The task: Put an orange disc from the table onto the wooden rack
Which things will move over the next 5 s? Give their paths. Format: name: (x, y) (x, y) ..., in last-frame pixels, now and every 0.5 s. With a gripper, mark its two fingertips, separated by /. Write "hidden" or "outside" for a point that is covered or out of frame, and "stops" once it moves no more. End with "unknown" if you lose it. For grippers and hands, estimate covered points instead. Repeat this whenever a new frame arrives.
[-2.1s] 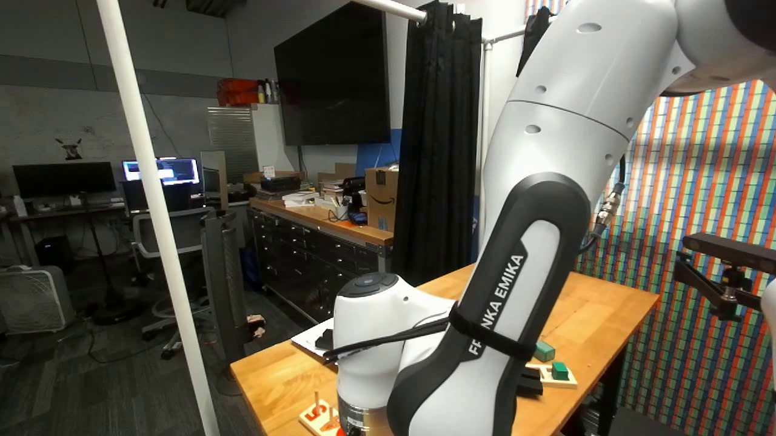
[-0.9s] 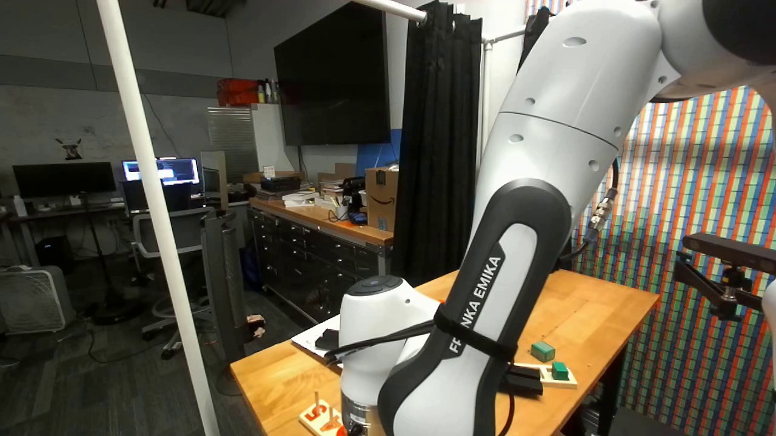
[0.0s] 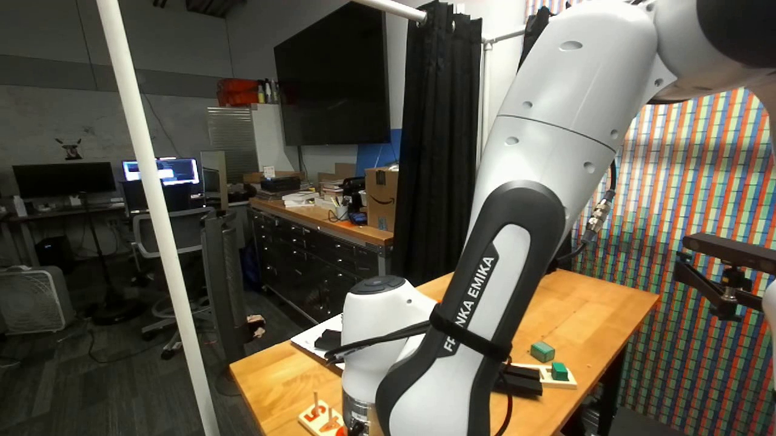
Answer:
orange disc: hidden hidden hidden hidden hidden hidden (336, 425) (338, 406) (339, 396) stops
wooden peg rack: (338, 435) (338, 435) (338, 435) (338, 435) (338, 435) (338, 435) (338, 435) (341, 432) (348, 424) stops
gripper: outside outside outside outside outside (346, 429)/outside (343, 418)/(322, 430) (345, 398)/(326, 408) (347, 389)/(329, 399) (346, 387)/(328, 397) (343, 384)/(325, 394)

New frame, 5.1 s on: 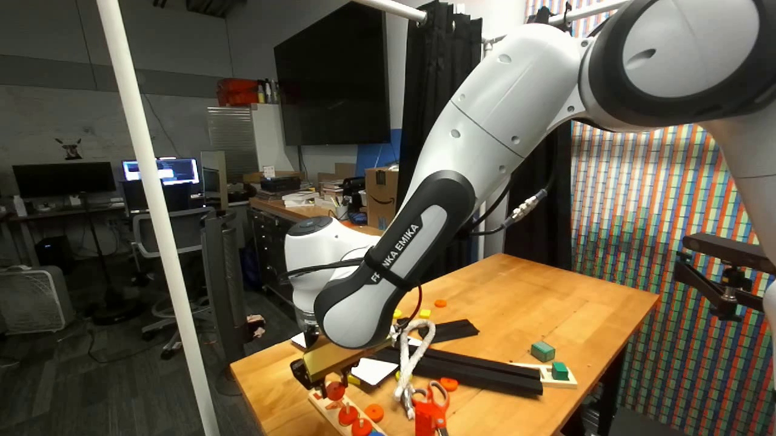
gripper: (343, 384)/(325, 393) (341, 380)/(324, 389) (341, 378)/(323, 386) (343, 375)/(325, 383) (342, 375)/(324, 382) (340, 374)/(323, 381) (340, 372)/(322, 379) (347, 380)/(330, 388) (348, 385)/(331, 392) (356, 381)/(323, 394) (357, 371)/(315, 386)

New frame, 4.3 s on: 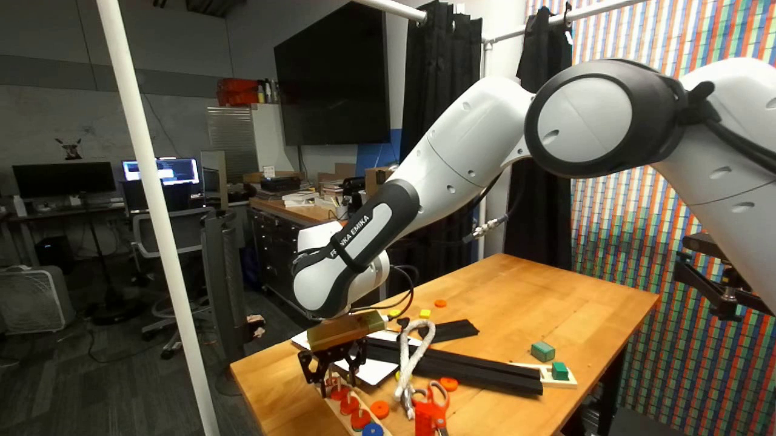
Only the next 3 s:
gripper: (353, 384)/(326, 394) (357, 376)/(317, 391) (369, 357)/(322, 372) (425, 343)/(375, 356) (504, 324)/(456, 339) (589, 277)/(553, 297) (640, 266)/(606, 287)

